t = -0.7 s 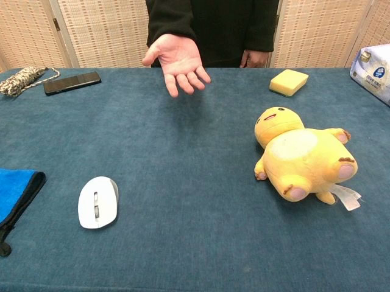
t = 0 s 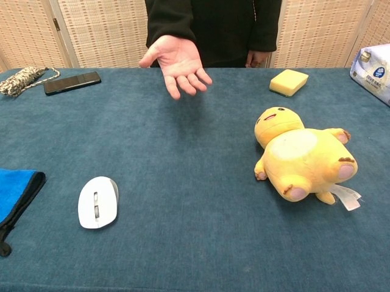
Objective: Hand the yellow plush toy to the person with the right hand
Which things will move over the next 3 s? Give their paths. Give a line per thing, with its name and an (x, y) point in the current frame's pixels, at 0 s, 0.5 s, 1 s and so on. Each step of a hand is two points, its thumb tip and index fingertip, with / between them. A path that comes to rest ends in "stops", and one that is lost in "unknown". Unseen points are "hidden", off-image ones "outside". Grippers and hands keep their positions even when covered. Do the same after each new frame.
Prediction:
yellow plush toy: (303, 156) (303, 156) (298, 146) (287, 75) (246, 20) (197, 38) (193, 44)
robot hand: outside (352, 186)/(327, 126) (330, 169)/(313, 118) (320, 89)/(306, 55) (276, 31)/(269, 1) (226, 51)/(226, 6) (235, 61)/(229, 9)
human hand on the left: (141, 65)/(177, 98) (138, 66)/(174, 99) (138, 68)/(174, 100) (140, 69)/(176, 101) (146, 66)/(185, 96) (154, 52)/(190, 87) (156, 40)/(183, 84)

